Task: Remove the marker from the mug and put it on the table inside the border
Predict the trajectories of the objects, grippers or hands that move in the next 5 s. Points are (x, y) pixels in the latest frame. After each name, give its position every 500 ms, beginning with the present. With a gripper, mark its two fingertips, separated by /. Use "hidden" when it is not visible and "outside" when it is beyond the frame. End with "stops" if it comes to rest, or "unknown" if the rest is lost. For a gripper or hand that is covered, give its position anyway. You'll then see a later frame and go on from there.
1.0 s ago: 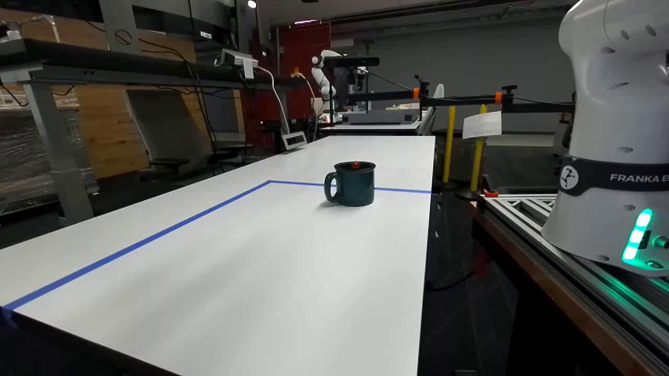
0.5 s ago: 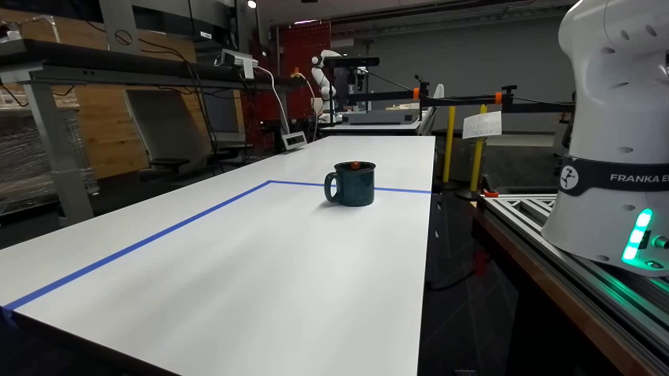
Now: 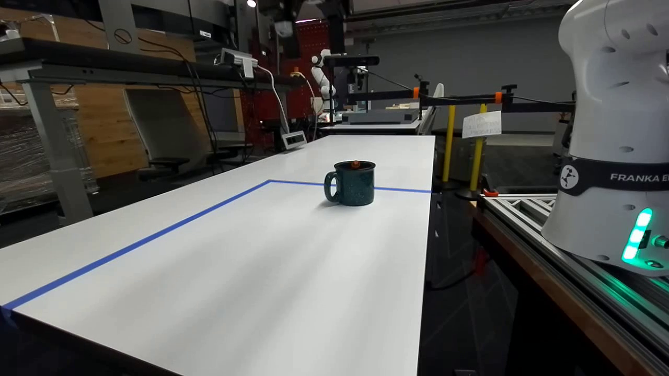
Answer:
gripper: (335, 54)/(296, 60) (372, 104)/(329, 111) (370, 109)/(328, 109) (367, 106)/(327, 102) (368, 113)/(329, 110) (374, 132)/(335, 133) (376, 143)/(338, 143) (368, 156)/(335, 155) (364, 162)/(338, 161) (360, 167)/(346, 167) (356, 168)/(349, 168)

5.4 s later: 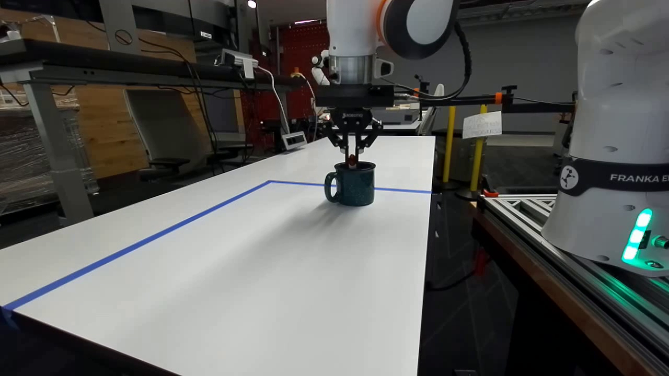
marker with orange cap: (352, 178) (343, 140) (317, 113) (299, 117) (301, 149) (304, 181) (307, 205) (317, 213) (326, 217) stops
gripper: (355, 162)/(348, 162) (349, 132)/(342, 131) (323, 100)/(315, 99) (307, 112)/(299, 110) (312, 146)/(304, 145) (316, 180)/(308, 180) (319, 202)/(311, 203) (330, 220)/(322, 221) (340, 220)/(317, 224) (336, 201)/(294, 207) (322, 168)/(283, 173)

